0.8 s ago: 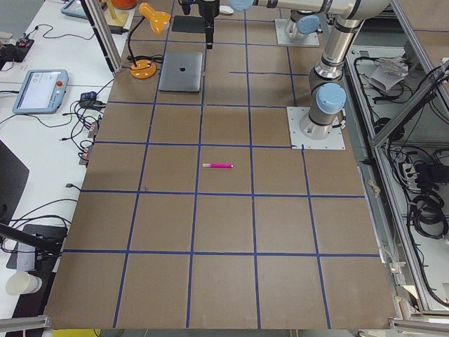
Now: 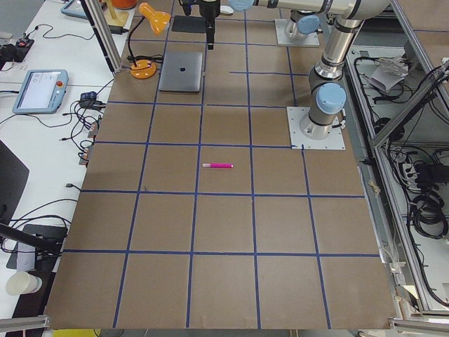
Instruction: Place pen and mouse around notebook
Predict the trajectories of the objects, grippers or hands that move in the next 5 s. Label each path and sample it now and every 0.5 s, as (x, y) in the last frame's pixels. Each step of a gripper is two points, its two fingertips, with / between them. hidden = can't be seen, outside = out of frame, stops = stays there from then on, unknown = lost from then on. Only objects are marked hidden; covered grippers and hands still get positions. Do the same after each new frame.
pink pen: (217, 166) (217, 166) (217, 166) (217, 166) (217, 166) (217, 163) (215, 155) (212, 136) (209, 102) (211, 82) (218, 76)
right gripper: (210, 50)/(210, 48) (211, 79)/(211, 76) (211, 107)/(211, 104) (213, 131)/(213, 127) (215, 154)/(215, 149) (216, 167)/(216, 162) (215, 158)/(214, 154) (213, 138)/(211, 135) (211, 103)/(208, 101) (214, 83)/(210, 81) (221, 76)/(216, 75)

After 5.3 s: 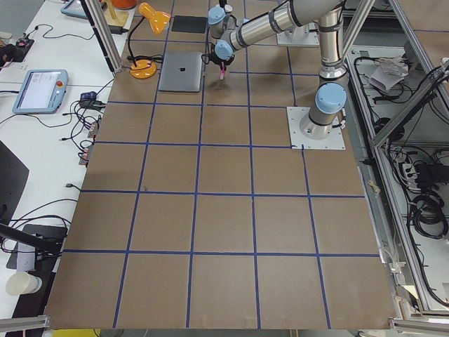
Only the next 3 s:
white computer mouse: (224, 8) (204, 6) (187, 5) (188, 13) (188, 21) stops
right gripper: (225, 71)/(221, 70) (227, 66)/(222, 65) (227, 62)/(222, 61) (221, 62)/(218, 60) (214, 62)/(214, 60) stops
left gripper: (224, 11)/(224, 5) (205, 9)/(205, 3) (187, 9)/(187, 3) (188, 17)/(188, 10) (189, 25)/(189, 18) stops

